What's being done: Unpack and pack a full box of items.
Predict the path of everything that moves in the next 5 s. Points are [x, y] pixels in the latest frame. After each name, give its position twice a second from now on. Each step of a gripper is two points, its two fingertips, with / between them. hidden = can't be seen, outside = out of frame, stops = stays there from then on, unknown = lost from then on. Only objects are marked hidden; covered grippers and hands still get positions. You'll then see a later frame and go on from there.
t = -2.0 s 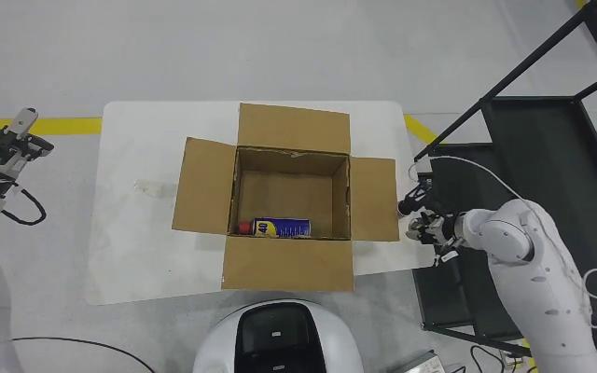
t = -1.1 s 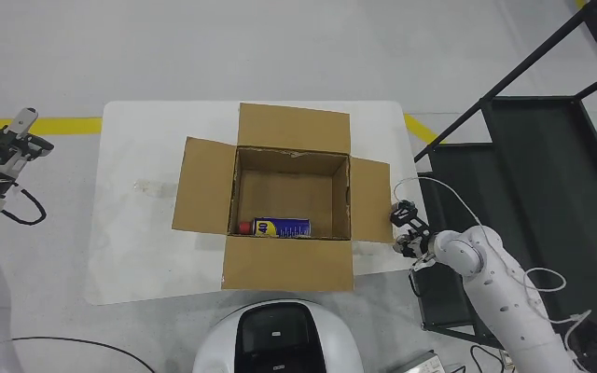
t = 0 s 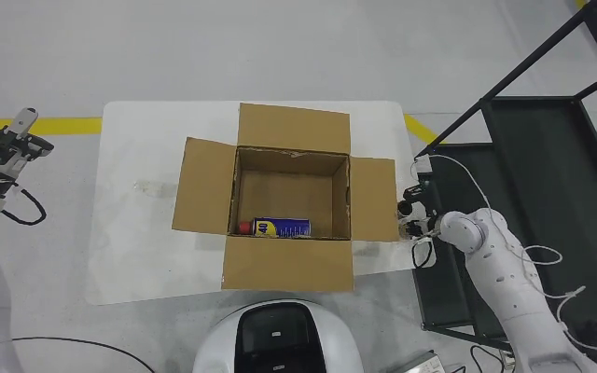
blue WD-40 spray can: [276, 228] [276, 228] [276, 228] [276, 228] [276, 228] [276, 228] [276, 228] [278, 228] [281, 225] [284, 203] [285, 190]
robot's right gripper: [393, 231]/[427, 217] [407, 192]/[446, 178] [345, 188]/[375, 154] [336, 191]/[364, 155] [291, 232]/[304, 181] [280, 233]/[294, 184] [278, 237]/[290, 188] [274, 246]/[283, 200] [276, 245]/[283, 203] [277, 214]/[283, 195] [277, 206]/[284, 185]

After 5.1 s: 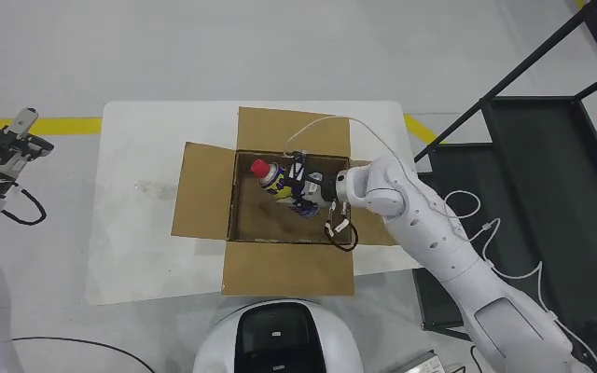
open cardboard box: [289, 200] [289, 200] [289, 200] [289, 200] [289, 200] [282, 198] [267, 189] stops
blue WD-40 spray can: [285, 188] [324, 179] [359, 182] [376, 182] [376, 182] [376, 182] [376, 182] [376, 182] [376, 182] [383, 179] [393, 175]
robot's left gripper: [43, 133]/[31, 110] [44, 133]/[32, 111] [114, 160]/[104, 142] [170, 168]/[167, 154] [194, 167]/[197, 158] [205, 156]/[205, 155] [185, 123]/[185, 123] [169, 111]/[169, 110] [157, 114]/[156, 104] [127, 100]/[117, 95] [196, 169]/[178, 177]
robot's right gripper: [278, 204]/[284, 181] [314, 192]/[323, 169] [353, 197]/[364, 172] [361, 196]/[373, 171] [361, 196]/[373, 171] [361, 196]/[373, 171] [361, 196]/[373, 171] [361, 196]/[373, 171] [361, 196]/[373, 171] [361, 196]/[373, 171] [365, 191]/[379, 166]

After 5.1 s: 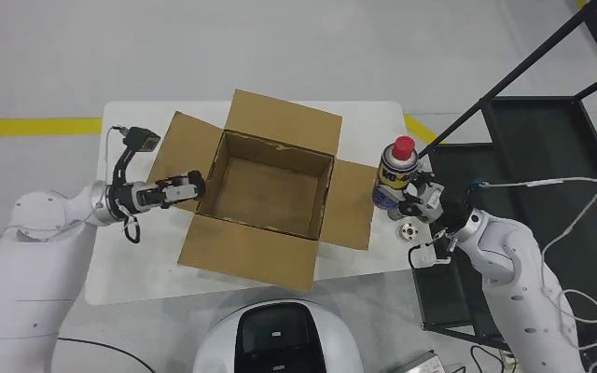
open cardboard box: [264, 186] [264, 186] [264, 186] [264, 186] [264, 186] [264, 186] [264, 185] [267, 178] [268, 175] [267, 166] [268, 162]
blue WD-40 spray can: [395, 174] [430, 180] [436, 183] [435, 184] [437, 184] [437, 184] [435, 184] [437, 185] [432, 186] [433, 188] [416, 189]
robot's left gripper: [209, 183]/[194, 192] [260, 235]/[255, 246] [272, 263]/[276, 280] [274, 245]/[282, 267] [288, 222]/[295, 241] [277, 278]/[283, 306] [271, 250]/[284, 281] [290, 229]/[305, 254] [284, 245]/[295, 268] [283, 239]/[301, 264] [294, 215]/[307, 231]
robot's right gripper: [377, 187]/[392, 164] [419, 189]/[436, 170] [418, 192]/[435, 174] [420, 191]/[436, 174] [422, 192]/[438, 175] [417, 192]/[432, 174] [418, 191]/[434, 174] [422, 193]/[438, 176] [414, 194]/[430, 176] [417, 196]/[432, 179] [410, 197]/[425, 179]

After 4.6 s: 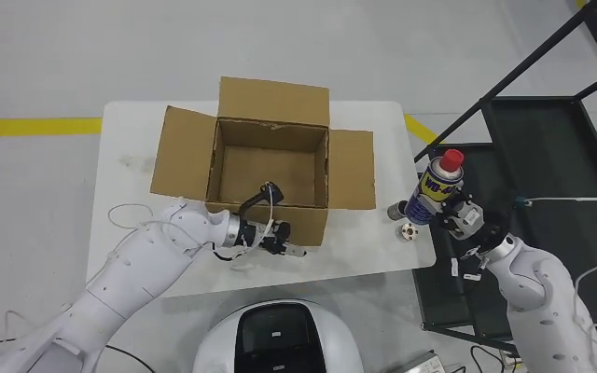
blue WD-40 spray can: [434, 188] [411, 190] [396, 197] [394, 203] [405, 215] [408, 237] [408, 234] [405, 243] [401, 241] [394, 237] [392, 237]
robot's left gripper: [286, 231]/[305, 255] [285, 206]/[295, 219] [228, 153]/[219, 144] stops
robot's right gripper: [417, 196]/[432, 179] [404, 198]/[418, 179] [365, 208]/[376, 187] [380, 214]/[391, 194] [388, 216]/[400, 199] [393, 242]/[407, 227] [394, 236]/[409, 223] [393, 244]/[412, 234] [388, 243]/[407, 234] [378, 235]/[398, 228] [374, 232]/[395, 225]

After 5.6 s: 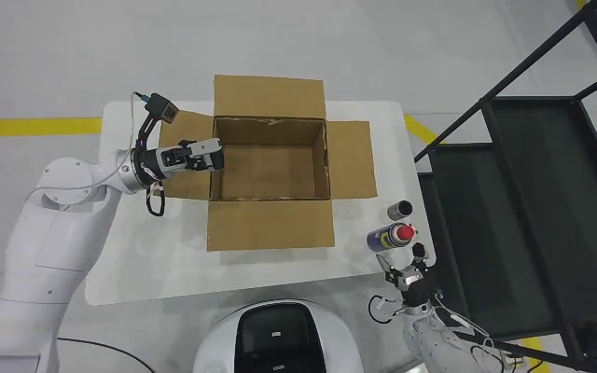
blue WD-40 spray can: [390, 237] [390, 237] [394, 235] [396, 229] [386, 215] [375, 202] [351, 183] [289, 163] [269, 167] [265, 169] [262, 172]
robot's right gripper: [375, 256]/[418, 241] [368, 242]/[410, 230] [374, 234]/[396, 228] [380, 227]/[402, 217] [348, 201]/[372, 188] [348, 201]/[371, 188] [332, 186]/[355, 170] [264, 184]/[277, 161] [265, 188]/[277, 161] [254, 195]/[289, 142] [278, 206]/[318, 152]

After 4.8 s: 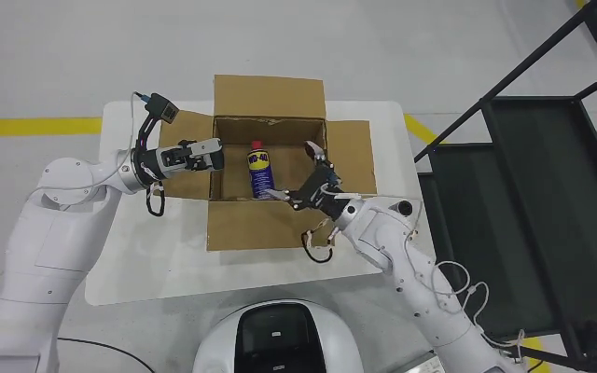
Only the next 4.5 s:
blue WD-40 spray can: [260, 173] [266, 172] [271, 172] stops
robot's right gripper: [263, 195]/[304, 143] [325, 217]/[366, 172] [352, 227]/[393, 189] [362, 227]/[402, 193] [385, 246]/[421, 220] [386, 245]/[422, 220] [391, 247]/[425, 228] [391, 242]/[420, 226] [392, 238]/[416, 226] [400, 228]/[411, 223]

